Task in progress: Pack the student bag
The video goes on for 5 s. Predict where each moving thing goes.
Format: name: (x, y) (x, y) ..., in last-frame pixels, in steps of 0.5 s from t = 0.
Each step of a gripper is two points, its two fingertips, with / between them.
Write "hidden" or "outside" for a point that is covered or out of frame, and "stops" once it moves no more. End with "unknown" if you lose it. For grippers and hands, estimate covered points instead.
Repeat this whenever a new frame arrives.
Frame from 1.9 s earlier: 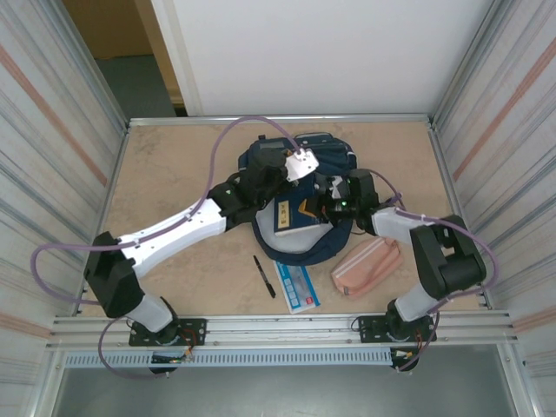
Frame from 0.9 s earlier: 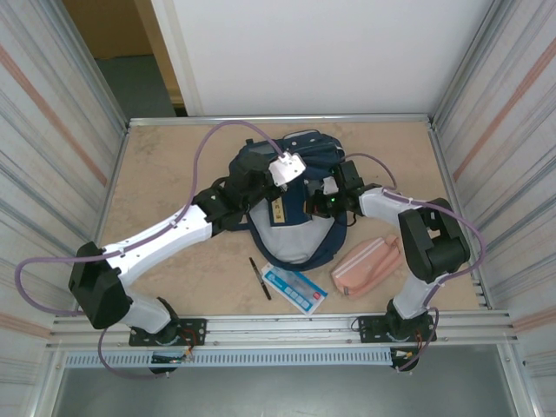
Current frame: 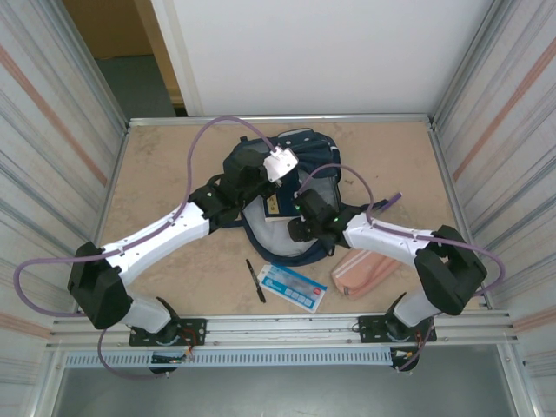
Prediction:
navy backpack: (285, 193) (284, 192) (284, 192) (285, 194) (287, 195) (287, 195) (275, 189) (255, 182) (255, 186) (258, 183) (259, 182)
left gripper: (273, 158)/(275, 162) (274, 161)/(277, 165) (274, 162)/(277, 166) (278, 176)/(280, 181) (276, 204)/(277, 209) (240, 192)/(240, 202) (232, 191)/(233, 201) (224, 206)/(221, 222) (233, 220)/(217, 242) (239, 220)/(224, 243) (243, 220)/(228, 243)
right gripper: (290, 226)/(293, 234) (281, 215)/(283, 222) (279, 200)/(282, 207) (291, 207)/(293, 216) (310, 228)/(312, 238) (305, 236)/(307, 247) (298, 221)/(299, 230) (291, 203)/(292, 211) (271, 236)/(274, 245) (244, 239)/(248, 248) (252, 234)/(256, 244)

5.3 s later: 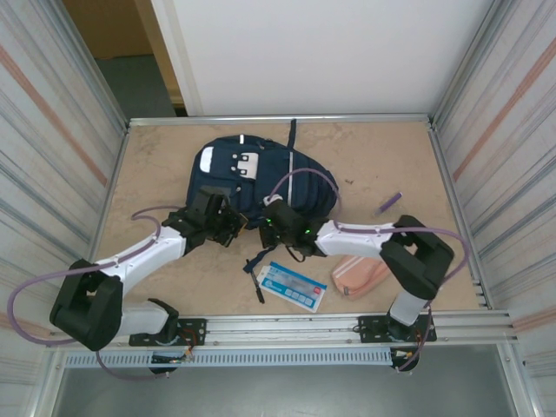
navy backpack: (259, 182) (254, 186) (252, 183) (244, 184) (244, 185) (244, 188) (252, 182) (268, 175) (276, 181) stops
left gripper: (245, 221)/(229, 242) (225, 217)/(208, 239) (222, 183)/(203, 210) (231, 226)/(207, 254) (226, 223)/(211, 242) (233, 228)/(217, 251) (231, 211)/(220, 230) (232, 193)/(225, 206) (233, 212)/(220, 228) (225, 213)/(214, 227) (228, 207)/(211, 224)
right gripper: (261, 233)/(264, 243) (310, 220)/(311, 228) (268, 235)/(271, 243) (248, 242)/(252, 250) (251, 245)/(254, 253) (248, 249)/(252, 256) (262, 240)/(266, 248) (271, 230)/(275, 239) (246, 237)/(251, 245) (270, 231)/(275, 241) (265, 235)/(269, 244)

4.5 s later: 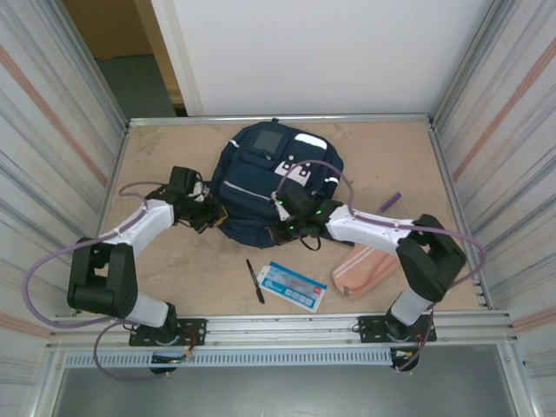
left gripper: (225, 213)/(214, 227) (228, 207)/(211, 224) (231, 206)/(213, 223) (235, 209)/(218, 224) (237, 211)/(222, 224) (239, 208)/(222, 221) (241, 204)/(223, 217) (247, 195)/(227, 210) (252, 189)/(229, 205) (253, 189)/(229, 204) (257, 190)/(234, 206)
right gripper: (270, 231)/(275, 241) (265, 235)/(269, 244) (269, 236)/(273, 245) (281, 235)/(285, 244) (291, 233)/(294, 243) (296, 227)/(299, 237) (299, 220)/(302, 231) (295, 213)/(299, 223) (294, 214)/(298, 223) (300, 212)/(304, 222) (288, 219)/(291, 228)

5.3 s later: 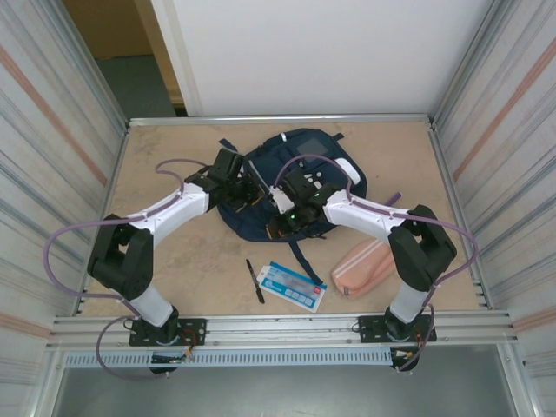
navy backpack: (291, 185) (295, 185) (298, 186) (297, 185) (297, 191) (298, 196) (300, 199) (301, 200) (301, 202) stops
left gripper: (262, 193)/(241, 209) (265, 195)/(242, 209) (267, 198)/(243, 211) (267, 196)/(243, 209) (268, 198)/(241, 210) (270, 201)/(241, 213) (271, 202)/(241, 214) (272, 202)/(241, 213) (267, 215)/(253, 226) (268, 228)/(265, 239) (275, 233)/(271, 244)
right gripper: (267, 228)/(271, 238) (287, 220)/(291, 231) (285, 230)/(285, 240) (283, 229)/(283, 238) (285, 214)/(283, 236) (285, 206)/(283, 238) (285, 207)/(284, 245) (283, 213)/(282, 241) (280, 220)/(280, 235) stops

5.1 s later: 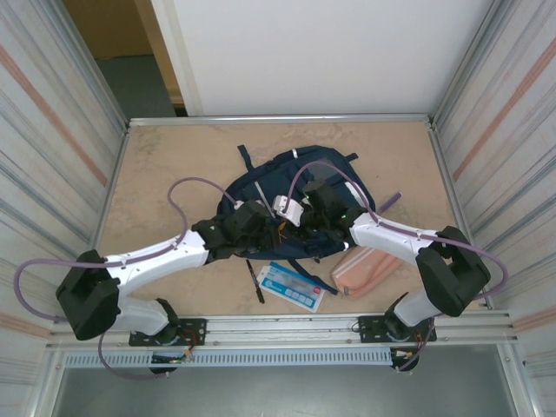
left gripper: (276, 235)/(273, 245) (272, 236)/(268, 245) (268, 237)/(263, 246) (261, 235)/(256, 244) (248, 228)/(246, 238) (253, 230)/(250, 241) (254, 227)/(251, 236) (255, 223)/(253, 231) (252, 218)/(250, 224) (245, 218)/(244, 224) (251, 223)/(251, 230)
right gripper: (281, 225)/(280, 234) (279, 227)/(277, 235) (277, 228)/(274, 237) (275, 227)/(272, 241) (273, 221)/(272, 248) (272, 229)/(271, 238) (273, 223)/(272, 230) (274, 216)/(272, 223) (275, 210)/(273, 216) stops

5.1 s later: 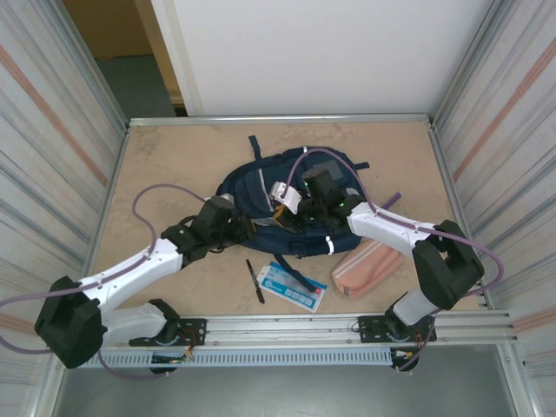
navy backpack: (293, 202) (293, 202) (293, 202) (294, 202) (294, 202) (295, 203) (296, 205) (302, 205) (302, 201) (283, 200) (259, 198)
left gripper: (253, 224)/(253, 231) (244, 221)/(243, 228) (258, 225)/(257, 232) (240, 215)/(239, 222) (245, 218)/(245, 225) (251, 222)/(251, 228) (250, 226)/(248, 233) (249, 223)/(248, 230) (248, 221)/(245, 229) (254, 227)/(252, 235) (262, 235)/(260, 243)
right gripper: (276, 212)/(275, 218) (277, 212)/(275, 218) (277, 212)/(275, 218) (278, 211)/(276, 217) (278, 212)/(277, 218) (279, 213)/(277, 219) (281, 216)/(279, 222) (292, 215)/(290, 222) (296, 215)/(295, 222) (292, 208)/(293, 217) (285, 201)/(289, 211)

